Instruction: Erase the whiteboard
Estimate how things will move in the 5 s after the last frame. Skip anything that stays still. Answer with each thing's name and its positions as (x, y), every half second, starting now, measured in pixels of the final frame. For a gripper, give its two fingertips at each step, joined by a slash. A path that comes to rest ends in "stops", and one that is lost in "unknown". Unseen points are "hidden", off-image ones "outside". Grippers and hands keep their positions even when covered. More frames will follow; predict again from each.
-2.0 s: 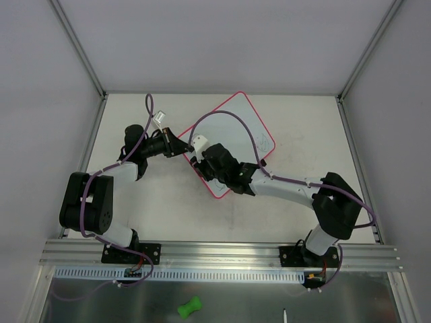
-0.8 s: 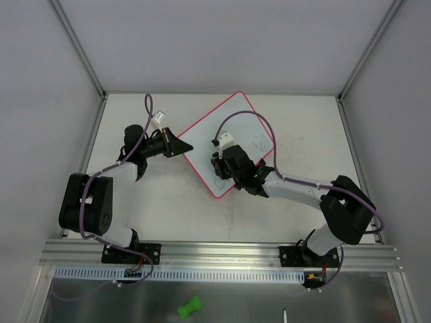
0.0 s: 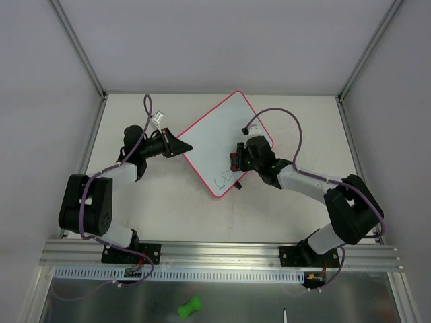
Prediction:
red bone-shaped eraser: (234, 161) (240, 163) (222, 175) (213, 193) (225, 181) (236, 169) (239, 159) (233, 170) (224, 180) (212, 189) (223, 168)
robot's right gripper: (234, 161)/(238, 160) (240, 161)/(243, 161) (221, 174)/(225, 173) (209, 196)/(213, 193) (228, 176)/(232, 175) (236, 168)/(240, 168) (240, 156)/(243, 158) (233, 168)/(236, 169) (224, 178)/(227, 179) (212, 186)/(216, 187) (233, 128)/(236, 128)

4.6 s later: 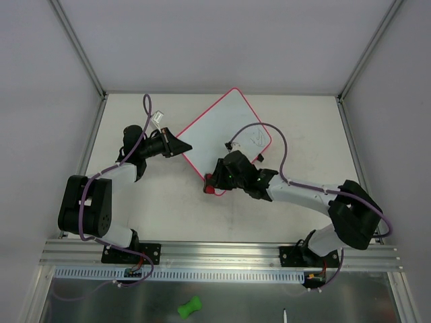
red bone-shaped eraser: (209, 184) (225, 166) (242, 148) (249, 141) (250, 138) (251, 135) (251, 132) (254, 130) (254, 128) (259, 135) (262, 136)
robot's right gripper: (209, 181)/(212, 182) (238, 130)/(242, 130) (244, 142)/(248, 143) (262, 141)/(265, 142) (266, 143)/(269, 145) (253, 134)/(256, 135) (250, 131)/(253, 132) (261, 134)/(264, 137) (240, 117)/(243, 118) (260, 133)/(264, 135) (263, 132)/(266, 133)

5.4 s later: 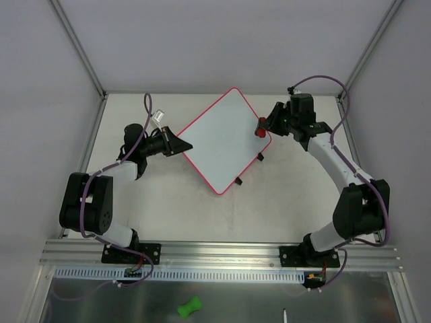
red bone-shaped eraser: (261, 128) (268, 156) (269, 162) (276, 173) (277, 188) (277, 190) (275, 185) (276, 192) (271, 196) stops
robot's left gripper: (192, 145)/(193, 145) (194, 146)/(195, 146) (195, 150)/(198, 150) (182, 149)/(186, 148) (172, 149)/(178, 149) (168, 149)/(175, 148) (164, 148)/(171, 147) (165, 153)/(171, 151) (165, 158)/(171, 156) (161, 174)/(168, 173) (164, 184)/(175, 184)
robot's right gripper: (262, 125)/(265, 126) (269, 153)/(273, 154) (269, 159)/(273, 159) (276, 171)/(280, 172) (276, 185)/(280, 186) (276, 188)/(280, 189) (274, 183)/(278, 183) (275, 189)/(279, 189) (267, 188)/(290, 190) (264, 184)/(285, 185) (257, 185)/(277, 183)

